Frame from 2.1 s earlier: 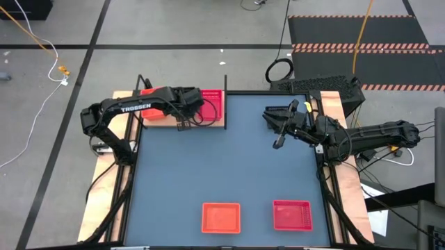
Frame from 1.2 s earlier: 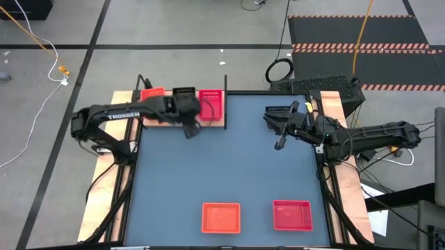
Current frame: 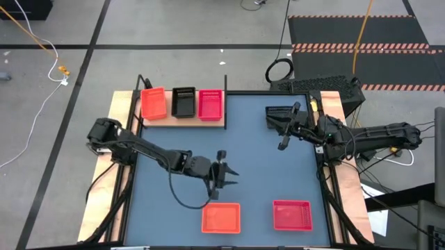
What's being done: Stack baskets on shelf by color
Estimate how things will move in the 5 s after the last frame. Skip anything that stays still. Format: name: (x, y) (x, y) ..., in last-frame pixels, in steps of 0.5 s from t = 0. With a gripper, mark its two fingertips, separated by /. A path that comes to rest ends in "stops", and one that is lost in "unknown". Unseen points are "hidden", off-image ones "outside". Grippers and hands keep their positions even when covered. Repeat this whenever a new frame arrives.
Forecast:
pink basket: (292, 215) (292, 215) (292, 215) (292, 215) (292, 215) (292, 210) (291, 190) (277, 173) (248, 163) (212, 146) (209, 124)
robot's left gripper: (239, 176)/(238, 183) (255, 182)/(253, 189) (271, 199)/(267, 204) (276, 205)/(271, 208) (277, 208)/(271, 210) (277, 210)/(271, 213) (279, 202)/(279, 203) (267, 181)/(267, 182) (249, 182)/(249, 182) (205, 164)/(205, 165) (183, 129)/(183, 129)
robot's right gripper: (267, 117)/(268, 115) (269, 123)/(270, 121) (276, 127)/(277, 125) (276, 124)/(277, 122) stops

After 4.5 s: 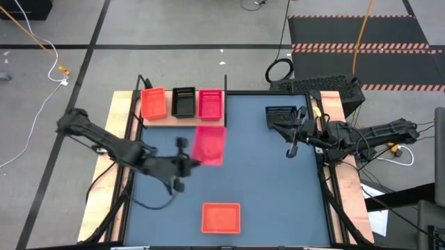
pink basket: (209, 145) (209, 122) (208, 100) (209, 100) (209, 104) (209, 105) (210, 105) (210, 104) (210, 104) (209, 104) (207, 102)
robot's left gripper: (202, 162)/(202, 163) (184, 127)/(184, 127) (203, 112)/(203, 113) (206, 109)/(206, 111) (205, 108)/(206, 112) (207, 111)/(207, 115) (206, 110)/(206, 110) (208, 110)/(208, 110) (208, 109)/(208, 109) (205, 103)/(206, 106) (204, 105)/(206, 112)

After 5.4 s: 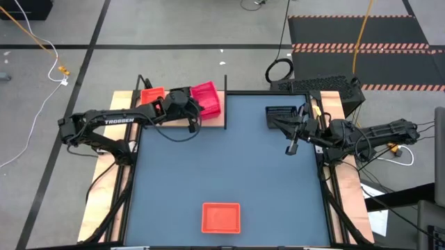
robot's left gripper: (204, 108)/(204, 109) (206, 110)/(207, 111) (205, 111)/(205, 111) (204, 110)/(205, 113) (199, 108)/(200, 112) (187, 102)/(188, 106) (190, 109)/(190, 113) (184, 109)/(185, 112) (189, 92)/(191, 96) (234, 107)/(234, 112) (263, 114)/(263, 118)
robot's right gripper: (275, 121)/(276, 119) (275, 121)/(276, 119) (275, 121)/(276, 119) (275, 121)/(276, 119) (275, 121)/(275, 119) (275, 122)/(275, 119) (275, 122)/(275, 119) (275, 122)/(275, 119) (273, 124)/(273, 121) (274, 139)/(274, 136) (280, 149)/(280, 146)

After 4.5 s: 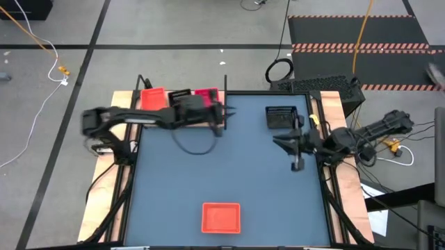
robot's left gripper: (234, 107)/(234, 112) (263, 114)/(263, 118) (273, 120)/(272, 124) (270, 119)/(266, 129) (275, 118)/(273, 129) (278, 114)/(279, 125) (275, 116)/(276, 126) (275, 119)/(276, 127) (280, 123)/(280, 127) (249, 148)/(249, 149) (218, 156)/(218, 156)
robot's right gripper: (274, 139)/(274, 136) (280, 149)/(280, 146) (282, 149)/(282, 146) (281, 142)/(281, 139) (281, 141)/(281, 138) (282, 140)/(282, 137) (282, 139)/(283, 136) (283, 139)/(283, 136) (288, 115)/(290, 113) (297, 107)/(300, 106) (295, 109)/(302, 107)

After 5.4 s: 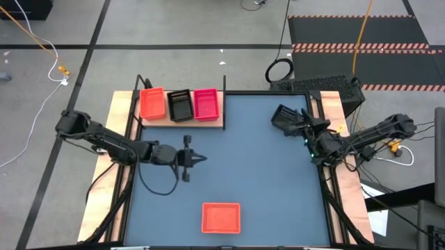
black basket: (288, 120) (289, 120) (289, 120) (289, 120) (289, 120) (283, 126) (270, 135) (257, 144) (257, 144) (251, 140) (224, 118)
robot's left gripper: (208, 159)/(208, 160) (210, 153)/(210, 154) (210, 143)/(210, 145) (209, 138)/(211, 146) (209, 137)/(211, 147) (209, 138)/(211, 148) (221, 147)/(220, 158) (248, 161)/(244, 170) (255, 159)/(250, 167) (245, 161)/(245, 162) (232, 152)/(232, 153)
robot's right gripper: (295, 111)/(301, 110) (268, 127)/(270, 124) (273, 102)/(277, 101) (295, 116)/(300, 115) (304, 122)/(309, 122) (296, 127)/(296, 126) (276, 119)/(276, 118) (263, 132)/(263, 132) (264, 134)/(264, 134) (260, 132)/(261, 132) (264, 123)/(267, 117)

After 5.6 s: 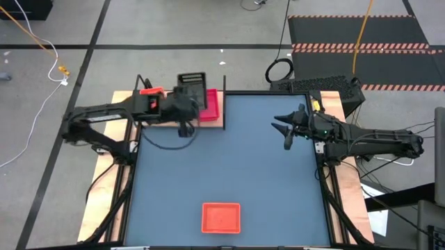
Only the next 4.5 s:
black basket: (192, 91) (179, 96) (179, 101) stops
robot's left gripper: (199, 109)/(199, 110) (184, 111)/(184, 111) (186, 115)/(186, 116) (185, 116)/(185, 118) (184, 106)/(186, 114) (182, 114)/(183, 121) (192, 133)/(192, 139) (198, 189)/(194, 192) (205, 209)/(200, 210) (205, 210)/(205, 210)
robot's right gripper: (272, 123)/(275, 117) (273, 122)/(275, 117) (272, 122)/(275, 117) (272, 123)/(274, 118) (271, 123)/(274, 118) (271, 122)/(274, 117) (271, 120)/(274, 114) (270, 117)/(272, 111) (265, 117)/(268, 110) (263, 116)/(266, 110)

